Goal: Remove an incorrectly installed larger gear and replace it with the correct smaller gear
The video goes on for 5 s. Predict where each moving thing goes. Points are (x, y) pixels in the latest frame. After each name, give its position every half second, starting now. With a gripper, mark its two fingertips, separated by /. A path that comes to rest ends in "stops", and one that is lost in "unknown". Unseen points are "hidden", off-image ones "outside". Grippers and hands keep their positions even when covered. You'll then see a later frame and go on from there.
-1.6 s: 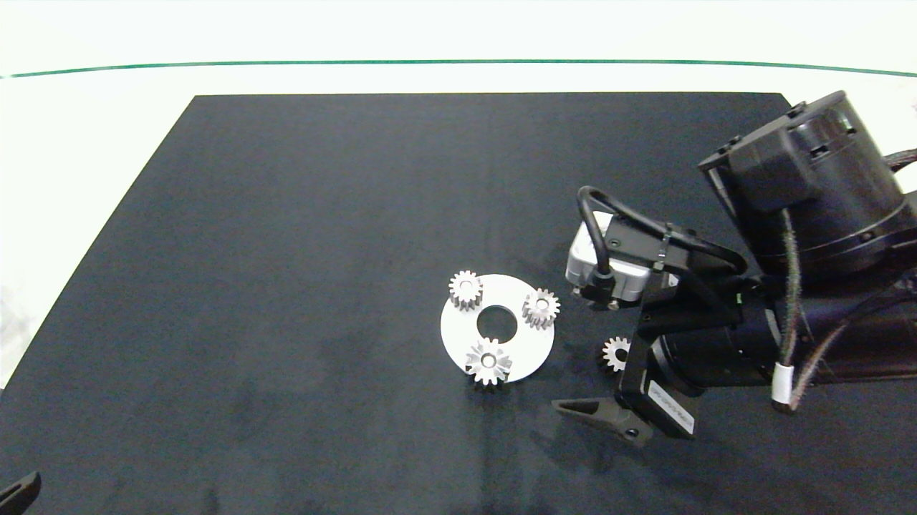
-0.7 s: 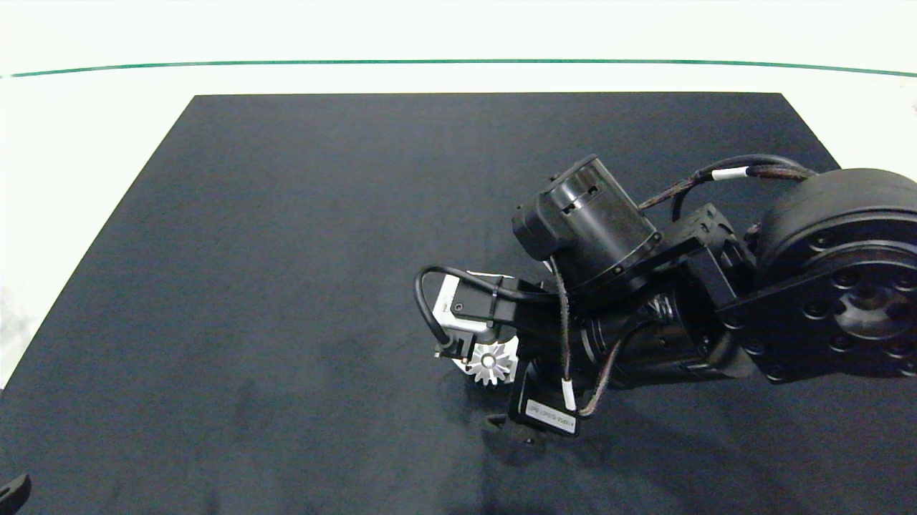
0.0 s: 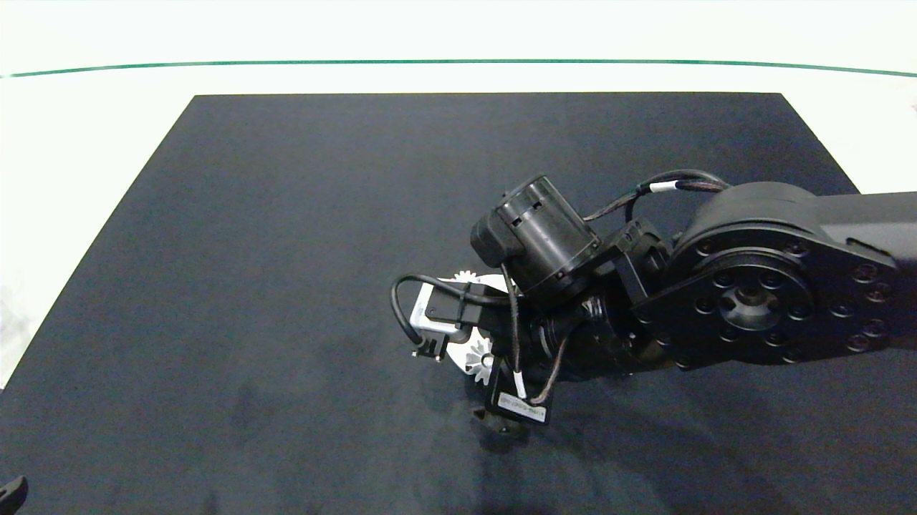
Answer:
larger silver gear: (489, 362) (489, 362) (489, 362) (489, 362) (489, 362) (489, 362) (489, 362) (487, 362) (485, 349) (517, 308) (583, 270)
robot's right gripper: (473, 404)/(495, 314) (462, 398)/(485, 312) (462, 394)/(482, 321) (466, 389)/(482, 329) (473, 387)/(484, 340) (475, 380)/(484, 346) (478, 377)/(484, 352) (476, 373)/(482, 349) (473, 359)/(479, 334) (494, 311)/(505, 288) (578, 276)/(591, 257)

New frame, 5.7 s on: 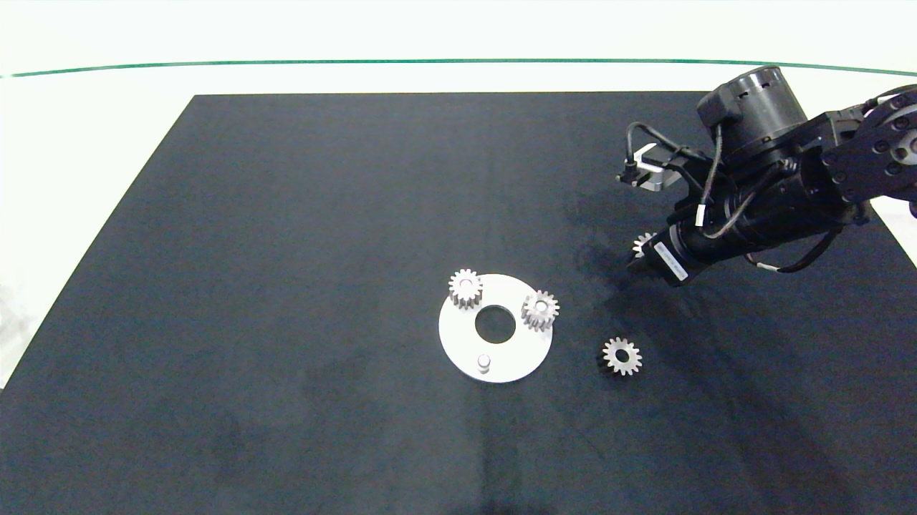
larger silver gear: (649, 249) (638, 247) (632, 255) stops
robot's right gripper: (637, 256)/(652, 244) (622, 246)/(638, 236) (618, 251)/(635, 243) (597, 266)/(655, 238) (611, 278)/(666, 240) (622, 324)/(663, 262) (614, 384)/(645, 308) (602, 382)/(637, 310) (598, 387)/(633, 318) stops

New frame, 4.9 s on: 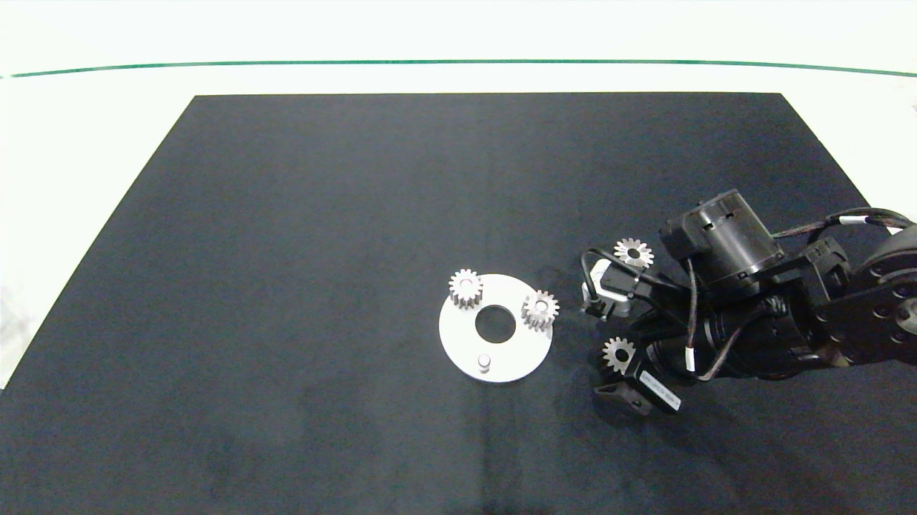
smaller silver gear: (620, 356) (620, 356) (620, 356) (620, 357) (622, 359) (624, 360) (624, 348) (604, 323) (559, 327) (505, 345) (489, 351)
robot's right gripper: (599, 383)/(630, 323) (603, 379)/(628, 330) (602, 369)/(623, 331) (603, 366)/(618, 338) (609, 363)/(618, 347) (613, 361)/(618, 352) (615, 350)/(621, 341) (592, 314)/(598, 305) (541, 314)/(547, 304) (493, 348)/(499, 337) (477, 354)/(483, 343)

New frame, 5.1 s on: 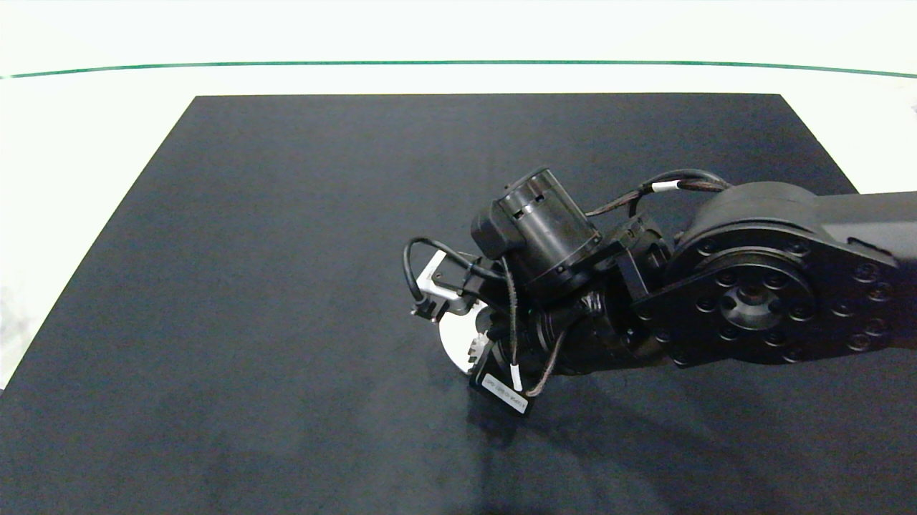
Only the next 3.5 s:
robot's right gripper: (475, 353)/(481, 342) (472, 354)/(477, 343) (474, 356)/(479, 346) (454, 396)/(494, 319) (456, 391)/(497, 314) (517, 320)/(573, 255) (653, 238)/(740, 194) outside

